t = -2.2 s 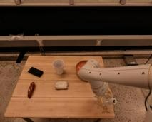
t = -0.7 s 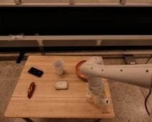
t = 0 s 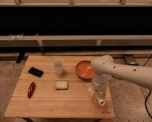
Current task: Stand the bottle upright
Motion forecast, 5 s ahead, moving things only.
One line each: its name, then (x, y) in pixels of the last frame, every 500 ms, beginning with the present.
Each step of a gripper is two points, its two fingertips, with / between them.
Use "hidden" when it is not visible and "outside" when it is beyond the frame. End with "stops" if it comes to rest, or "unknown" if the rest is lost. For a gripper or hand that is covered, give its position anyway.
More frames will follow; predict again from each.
clear plastic bottle with white cap: (96, 96) (99, 95) (99, 94) (99, 94) (100, 92) (99, 90) (99, 91) (98, 94) (96, 96) (94, 96) (90, 96)
robot's right gripper: (96, 99)/(97, 98) (98, 97)/(99, 98) (98, 97)/(99, 97) (98, 96)/(99, 97) (98, 95)/(99, 95) (97, 93)/(98, 93) (96, 93)/(97, 94) (95, 95)/(96, 96) (93, 96)/(94, 98) (91, 96)/(92, 98) (87, 98)/(88, 99)

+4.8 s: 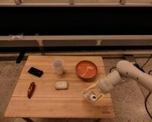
clear plastic bottle with white cap: (91, 96) (90, 96) (90, 96) (92, 98) (94, 100) (96, 101) (98, 101) (98, 101) (98, 101) (99, 100) (100, 100)
robot's right gripper: (88, 97)/(89, 98) (87, 98)/(88, 99) (87, 98)/(88, 99) (90, 101)/(91, 102) (92, 102)/(93, 103) (94, 103)/(95, 104) (96, 103)/(97, 104) (96, 101)/(98, 104) (93, 96)/(101, 108) (93, 94)/(102, 109) (93, 94)/(102, 108)

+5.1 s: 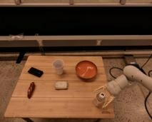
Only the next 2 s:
robot's right gripper: (93, 94)/(103, 108) (95, 93)/(106, 108) (96, 93)/(106, 108) (95, 92)/(105, 107) (95, 91)/(104, 106)

